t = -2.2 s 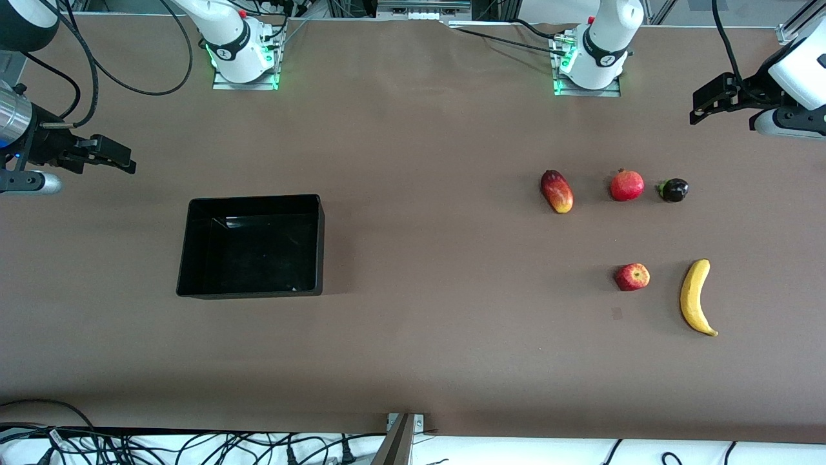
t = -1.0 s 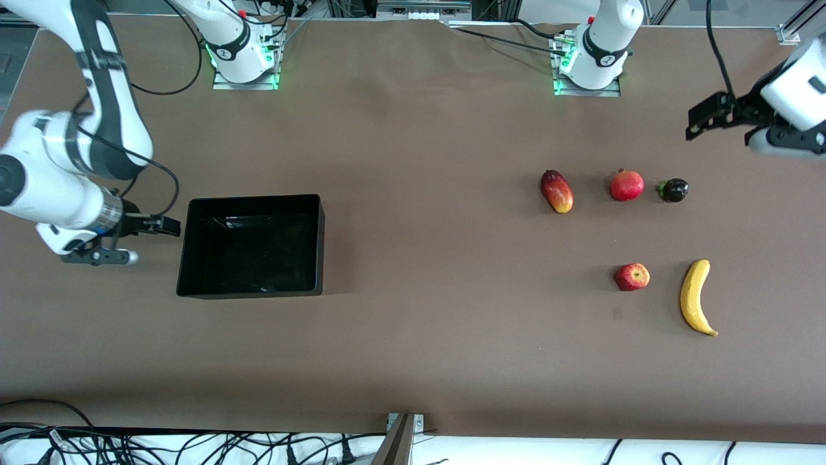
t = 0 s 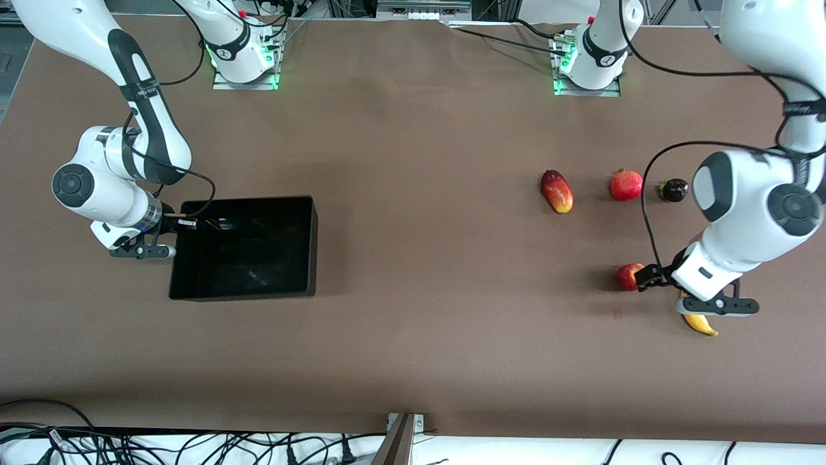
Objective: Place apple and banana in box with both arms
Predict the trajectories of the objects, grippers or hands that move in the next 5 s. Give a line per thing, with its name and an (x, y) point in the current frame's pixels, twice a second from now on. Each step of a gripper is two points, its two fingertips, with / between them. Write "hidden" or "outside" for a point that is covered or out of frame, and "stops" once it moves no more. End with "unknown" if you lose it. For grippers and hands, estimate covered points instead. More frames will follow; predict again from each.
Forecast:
black box: (244, 248) (277, 255) (386, 228) (451, 222) (462, 232) stops
red apple: (632, 276) (632, 276) (632, 276) (632, 276) (628, 274) (574, 250) (534, 232) hidden hidden hidden hidden
robot's left gripper: (641, 288)/(682, 289) (633, 299)/(671, 301) (623, 293)/(659, 296) (615, 286)/(650, 287) (616, 279)/(642, 281) (586, 268)/(613, 266) (499, 228)/(527, 223) (453, 214)/(480, 211) (438, 218)/(463, 216) (433, 226)/(457, 223) (432, 227)/(456, 224)
robot's right gripper: (187, 231)/(190, 231) (219, 238)/(221, 238) (315, 221)/(317, 220) (382, 209)/(384, 209) (396, 214)/(398, 214) (360, 228)/(383, 228) (182, 213)/(221, 217) (98, 178)/(141, 180) (101, 178)/(148, 178) (110, 180)/(159, 181) (108, 174)/(159, 173)

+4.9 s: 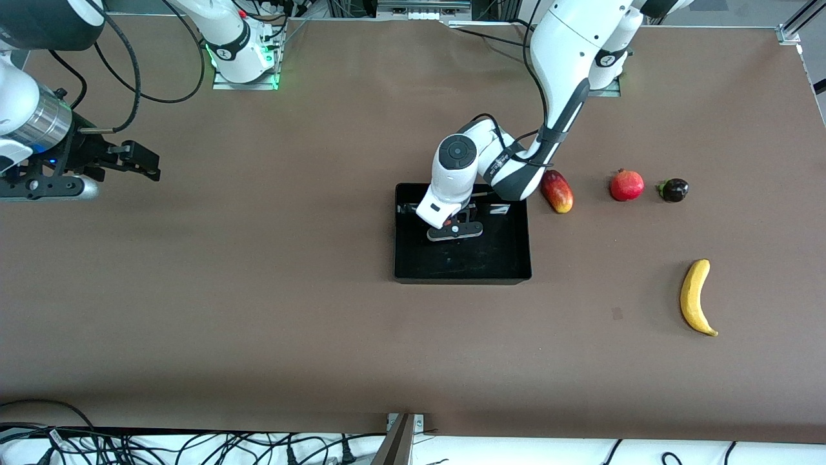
yellow banana: (696, 297) (696, 297) (696, 297) (696, 297) (696, 297) (696, 297) (695, 298) (662, 274) (574, 232) (513, 218) (485, 223)
robot's left gripper: (432, 227)/(456, 224) (428, 227)/(460, 223) (453, 239)/(488, 230) (590, 257)/(631, 258) (689, 281)/(729, 294) (674, 290)/(709, 303) (680, 296)/(695, 301) (670, 282)/(683, 286) (550, 238)/(564, 237) (487, 223)/(500, 220) (466, 230)/(478, 228)

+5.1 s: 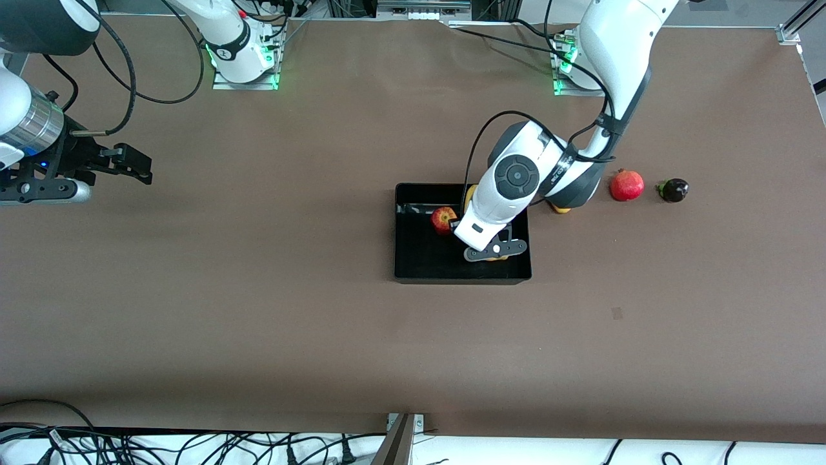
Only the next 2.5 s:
yellow banana: (479, 223) (479, 234) stops
robot's left gripper: (464, 232)/(476, 230) (465, 242)/(477, 240) (468, 246)/(480, 244) (464, 248)/(496, 242) (536, 223)/(577, 213) (652, 179)/(704, 175)

